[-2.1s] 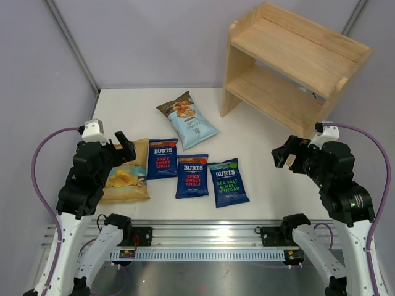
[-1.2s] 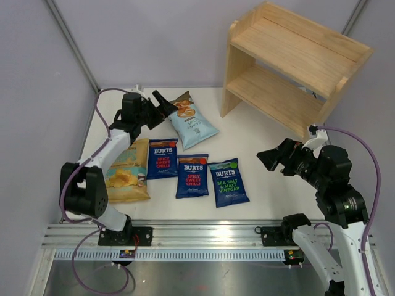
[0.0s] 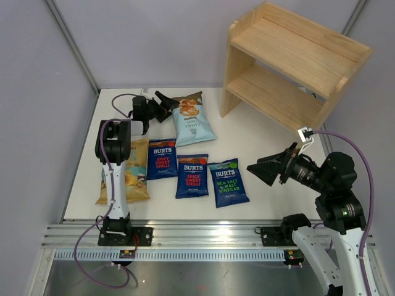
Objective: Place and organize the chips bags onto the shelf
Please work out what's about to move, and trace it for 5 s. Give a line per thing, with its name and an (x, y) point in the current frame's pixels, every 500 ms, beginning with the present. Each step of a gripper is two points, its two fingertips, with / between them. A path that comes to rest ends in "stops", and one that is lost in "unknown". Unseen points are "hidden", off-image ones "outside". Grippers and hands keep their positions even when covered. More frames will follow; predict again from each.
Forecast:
light blue cassava chips bag: (191, 120) (193, 119) (191, 115) (194, 109) (206, 116) (215, 121) (222, 122) (237, 117) (262, 105) (264, 89) (258, 80)
robot's left gripper: (171, 113)/(178, 102) (182, 107)/(182, 105) (176, 100)/(176, 99) (177, 95)/(177, 93) (191, 102)/(191, 101) (202, 106)/(202, 104) (201, 110)/(204, 106) (182, 116)/(193, 112) (159, 125)/(175, 122) (127, 142)/(148, 143) (123, 152)/(147, 153)
robot's right gripper: (248, 166)/(257, 160) (247, 162)/(257, 157) (247, 150)/(258, 152) (208, 143)/(217, 146) (209, 138)/(217, 137) (217, 141)/(225, 141) (223, 144)/(226, 143) (237, 135)/(239, 135) (256, 118)/(259, 121) (260, 98)/(262, 102) (252, 85)/(254, 89)

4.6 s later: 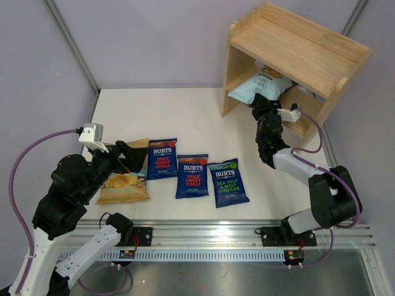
light blue cassava chips bag: (264, 86) (256, 79) stops
yellow kettle cooked chips bag: (124, 171) (124, 171) (124, 171) (124, 171) (124, 171) (124, 171) (124, 171) (124, 171) (125, 172) (126, 172) (118, 156)
robot's left gripper: (126, 146)/(148, 147) (122, 153)/(146, 154) (121, 153)/(145, 154) (121, 153)/(145, 153) (112, 155)/(136, 148) (92, 161)/(111, 146) (83, 142)/(100, 129) (97, 152)/(111, 141) (108, 158)/(119, 146) (117, 153)/(120, 150) (110, 135)/(110, 135)
robot's right gripper: (259, 95)/(261, 99) (249, 85)/(251, 89) (244, 83)/(249, 93) (244, 84)/(253, 101) (251, 96)/(261, 112) (233, 139)/(244, 134) (227, 156)/(236, 149) (227, 159)/(236, 151) (223, 164)/(231, 156) stops

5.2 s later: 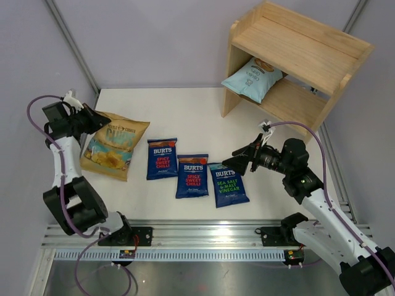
yellow kettle cooked chips bag: (114, 145) (146, 135) (181, 137) (204, 139) (213, 142) (221, 147) (232, 151) (247, 141) (264, 122) (259, 116) (252, 122)
robot's left gripper: (110, 120)/(110, 120) (141, 108)/(141, 108) (189, 118)/(189, 118) (196, 116)/(196, 116) (211, 119)/(211, 119) (203, 126)/(206, 153) (211, 133)/(212, 160) (203, 124)/(210, 143) (197, 127)/(201, 145) (227, 141)/(223, 154) (230, 139)/(224, 154)
robot's right gripper: (223, 162)/(232, 153) (221, 157)/(229, 150) (208, 156)/(218, 144) (213, 155)/(225, 137) (215, 154)/(219, 144) (223, 159)/(226, 151) (232, 163)/(235, 157) (246, 154)/(250, 149) (264, 134)/(268, 131) (258, 128)/(260, 125) (254, 133)/(255, 130)

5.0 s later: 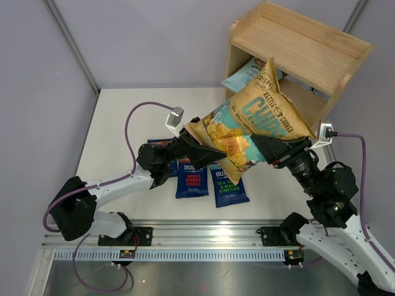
yellow kettle cooked chips bag: (252, 122) (255, 120) (253, 119) (262, 117) (273, 112) (286, 100) (295, 97) (300, 99) (304, 101) (301, 102) (297, 103)
robot's left gripper: (232, 138)/(226, 152) (233, 141)/(232, 146) (234, 139)/(234, 140) (243, 132)/(247, 131) (254, 131)/(259, 129) (269, 112)/(276, 109) (282, 107)/(289, 103) (287, 110)/(294, 107) (288, 115)/(302, 111) (278, 118)/(297, 116) (264, 120)/(284, 121)
robot's right gripper: (252, 133)/(254, 131) (260, 132)/(268, 129) (315, 134)/(329, 138) (328, 139)/(344, 145) (338, 142)/(352, 149) (344, 148)/(357, 154) (347, 150)/(358, 155) (346, 152)/(356, 156) (345, 154)/(355, 157) stops

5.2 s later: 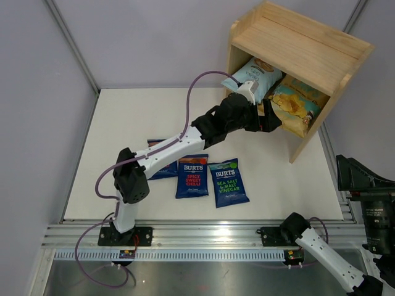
blue Burts spicy sweet chilli bag: (162, 159) (162, 159) (162, 159) (162, 159) (162, 158) (163, 154) (181, 139) (201, 136) (208, 143) (213, 148) (214, 146)
robot's left gripper: (259, 120)/(280, 121) (196, 125)/(215, 123) (150, 144)/(166, 135) (145, 153)/(159, 146) (153, 150)/(155, 149) (156, 143)/(156, 143) (175, 125)/(175, 125) (190, 123)/(190, 123) (198, 129)/(198, 129) (194, 129)/(200, 149) (188, 141)/(193, 165)
robot's right gripper: (339, 153)/(350, 156) (276, 151)/(295, 146) (232, 176)/(246, 162) (226, 186)/(235, 171) (220, 183)/(229, 170) (213, 168)/(225, 162) (205, 156)/(217, 151) (210, 157)/(220, 148) (209, 155)/(211, 151) (213, 160)/(214, 157) (216, 158)/(217, 155)

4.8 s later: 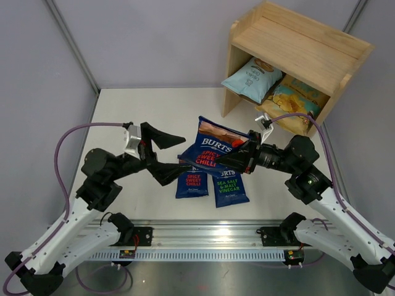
blue Burts spicy sweet chilli bag: (214, 147) (213, 144) (214, 146) (217, 148) (211, 125) (220, 114) (233, 103) (263, 53) (267, 34) stops
robot's left gripper: (186, 140)/(192, 164) (197, 138)/(197, 158) (201, 149)/(199, 163) (203, 154)/(203, 155) (201, 133)/(201, 133) (212, 125)/(212, 125) (205, 114)/(210, 115) (157, 118)/(169, 118) (143, 131)/(158, 132) (140, 136)/(157, 137) (139, 137)/(155, 138)
robot's right gripper: (216, 159)/(216, 156) (217, 152)/(217, 149) (217, 159)/(218, 156) (220, 164)/(224, 151) (221, 154)/(225, 145) (226, 137)/(226, 135) (234, 128)/(235, 128) (261, 68)/(262, 70) (260, 47)/(261, 50) (263, 40)/(263, 43) (262, 38)/(263, 47)

